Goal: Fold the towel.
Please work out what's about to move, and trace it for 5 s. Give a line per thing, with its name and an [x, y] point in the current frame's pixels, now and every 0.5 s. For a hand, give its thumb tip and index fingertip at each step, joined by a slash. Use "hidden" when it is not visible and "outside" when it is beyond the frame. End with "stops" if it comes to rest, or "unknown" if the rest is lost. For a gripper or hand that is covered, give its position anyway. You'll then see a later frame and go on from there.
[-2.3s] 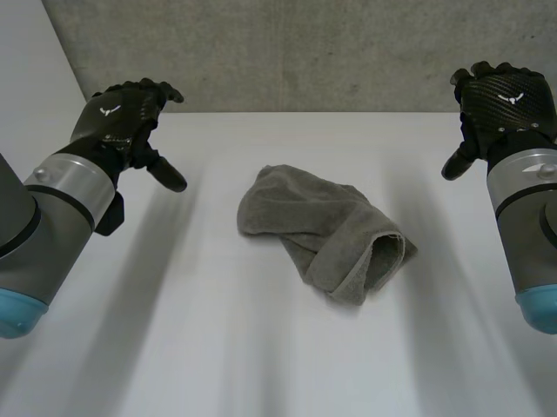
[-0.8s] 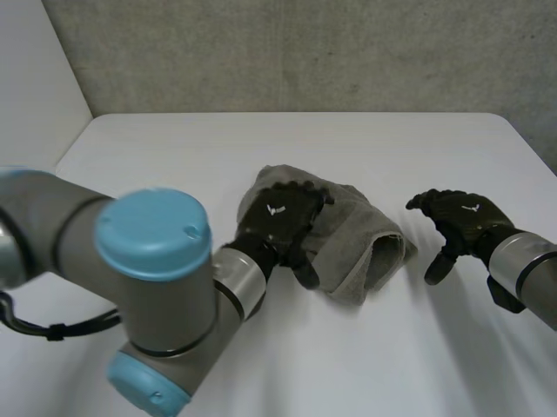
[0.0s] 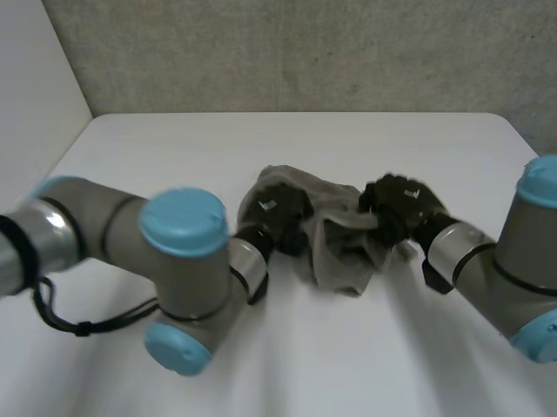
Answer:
gray towel: [322, 226] [343, 214] [368, 232] [390, 245] [382, 239] [359, 219] [327, 227] [294, 235] [292, 235] [296, 231] [287, 217]
left hand: [301, 248]/[309, 217] [247, 155]/[257, 138] [282, 238]/[293, 202] [296, 255]/[309, 214] [254, 235]/[265, 188] [221, 237]/[230, 184] [220, 229]/[230, 169] [219, 222]/[230, 153] [272, 308]/[298, 259] [301, 286]/[317, 268] [285, 215]/[299, 200]
right hand: [376, 229]/[360, 211] [378, 154]/[364, 134] [425, 192]/[406, 153] [447, 235]/[417, 176] [379, 239]/[348, 185] [360, 180]/[345, 153] [379, 189]/[357, 134] [397, 199]/[370, 115] [433, 252]/[410, 177] [426, 268]/[401, 195] [419, 269]/[394, 196]

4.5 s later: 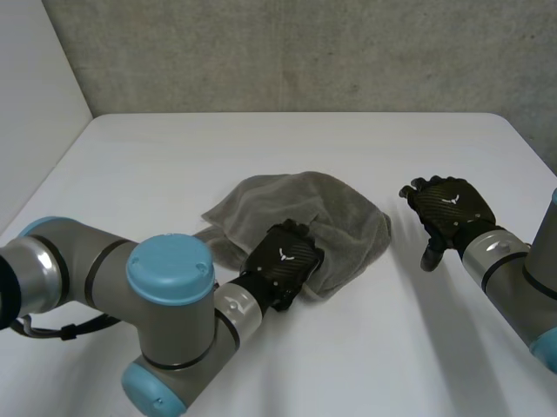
gray towel: [296, 231] [287, 217] [266, 214] [231, 212] [240, 202] [273, 208] [276, 252] [271, 247] [272, 157] [265, 87] [309, 210]
left hand: [301, 286]/[317, 268] [285, 215]/[299, 200] [234, 183]/[246, 167] [172, 171]/[183, 155] [149, 164]/[160, 147] [158, 181]/[169, 165] [182, 236]/[193, 223] [163, 221]/[173, 207] [145, 197]/[157, 183] [145, 61]/[154, 43] [164, 215]/[175, 201]
right hand: [426, 268]/[401, 195] [419, 269]/[394, 196] [375, 259]/[357, 189] [347, 240]/[336, 189] [383, 188]/[373, 160] [423, 160]/[412, 146] [397, 248]/[385, 238] [412, 227]/[400, 215] [428, 195]/[413, 182] [438, 102]/[424, 84] [458, 205]/[445, 189]

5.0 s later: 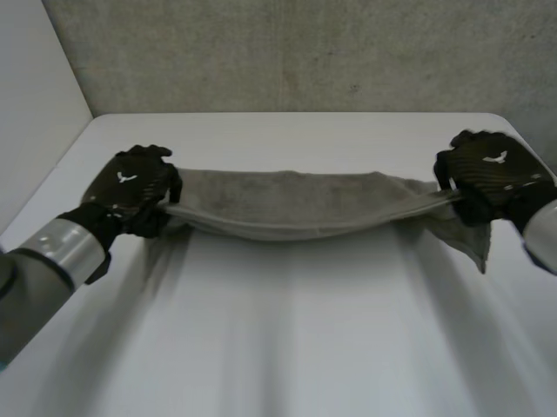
gray towel: [309, 210] [326, 243] [317, 237] [312, 234] [307, 229] [304, 230] [303, 232] [307, 234] [314, 236] [321, 239] [328, 235]
left hand: [164, 215]/[175, 201] [171, 212]/[181, 199] [188, 197]/[198, 184] [192, 194]/[209, 172] [178, 189]/[200, 142] [179, 197]/[202, 138] [179, 215]/[203, 153] [173, 233]/[196, 173] [170, 250]/[188, 200] [167, 268]/[181, 227] [161, 260]/[170, 233]
right hand: [458, 205]/[445, 189] [461, 216]/[445, 202] [436, 202]/[423, 186] [425, 198]/[413, 179] [422, 197]/[406, 150] [419, 205]/[400, 141] [430, 221]/[406, 151] [451, 230]/[428, 168] [474, 234]/[456, 191] [497, 239]/[484, 215] [515, 237]/[505, 221]

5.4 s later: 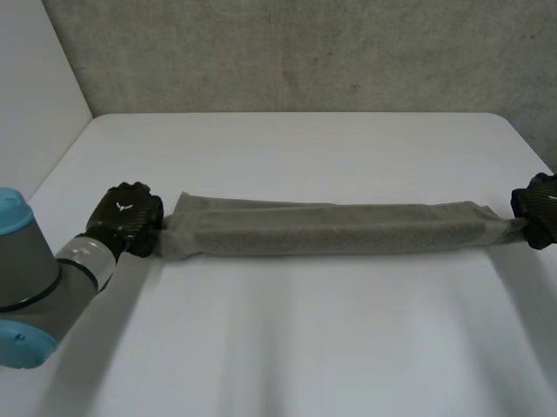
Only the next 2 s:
gray towel: [332, 228] [350, 242] [338, 242] [306, 250] [306, 250]
left hand: [154, 242]/[159, 226] [144, 267]/[164, 200] [134, 247]/[150, 175] [145, 235]/[164, 162] [257, 243]/[279, 169]
right hand: [527, 233]/[517, 216] outside [379, 148]/[359, 117] [252, 242]/[222, 205] [404, 297]/[370, 223]

